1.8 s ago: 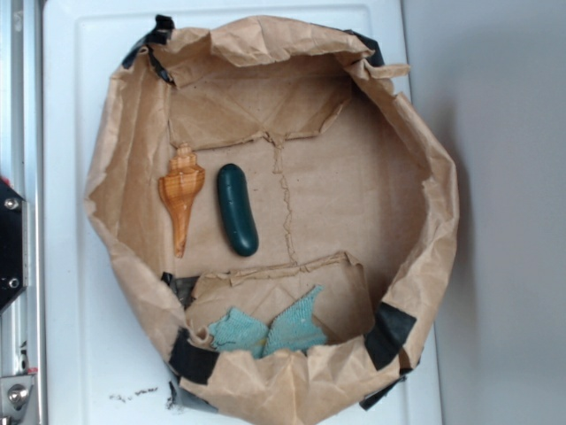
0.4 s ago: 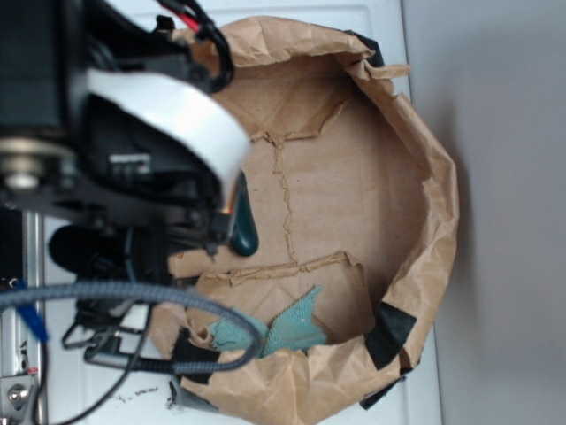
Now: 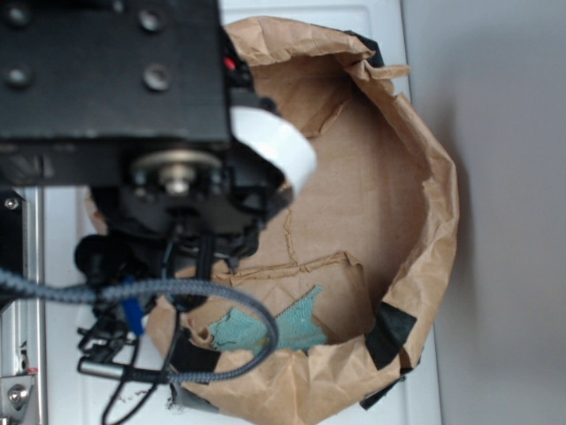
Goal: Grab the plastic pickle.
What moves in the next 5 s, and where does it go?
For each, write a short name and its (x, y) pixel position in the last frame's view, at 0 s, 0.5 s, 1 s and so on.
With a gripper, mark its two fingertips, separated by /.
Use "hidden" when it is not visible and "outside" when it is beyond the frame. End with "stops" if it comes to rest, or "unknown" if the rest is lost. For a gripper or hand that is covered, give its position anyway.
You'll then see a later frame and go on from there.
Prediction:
dark green plastic pickle: hidden hidden (236, 210) (236, 210) (236, 210) (236, 210) (236, 210) (236, 210) (236, 210) (228, 205) (218, 199)
orange spiral seashell: hidden hidden (181, 193) (181, 193) (178, 201) (175, 211) (178, 215) stops
robot's right gripper: (138, 220)/(99, 327) (141, 221)/(103, 327) (237, 223)/(208, 317) (229, 201)/(196, 277) (194, 200)/(155, 266) (187, 208)/(151, 275) (196, 207)/(159, 279) (222, 201)/(188, 277) (257, 214)/(232, 289) (254, 209)/(228, 278) (256, 206)/(230, 274)

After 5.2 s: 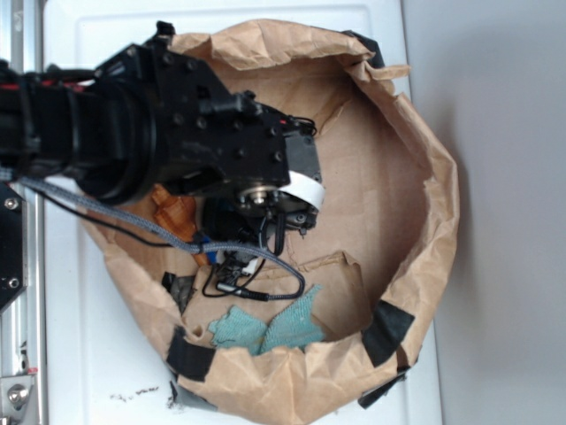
robot's right gripper: (256, 206)/(230, 273) (255, 206)/(229, 274) (229, 200)/(217, 272) (239, 181)/(243, 257) (237, 171)/(258, 243) (238, 172)/(276, 236) (226, 179)/(258, 248) (223, 180)/(256, 249) (173, 188)/(231, 247) (177, 198)/(239, 246) (187, 201)/(247, 244)

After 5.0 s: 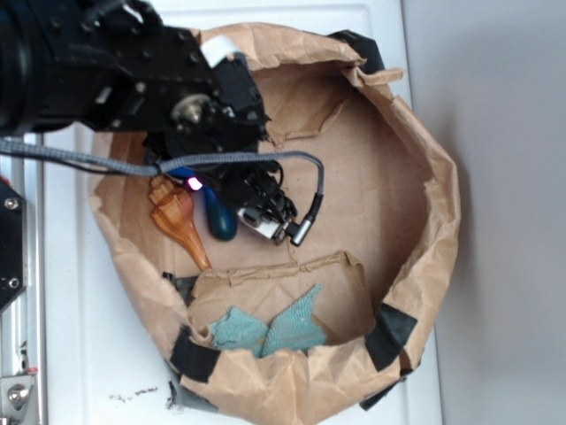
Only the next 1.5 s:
dark green plastic pickle: (217, 194) (224, 197) (228, 196) (233, 196)
robot's right gripper: (187, 201)/(247, 244) (202, 210)/(261, 251) (211, 214)/(251, 248) (214, 211)/(249, 246)

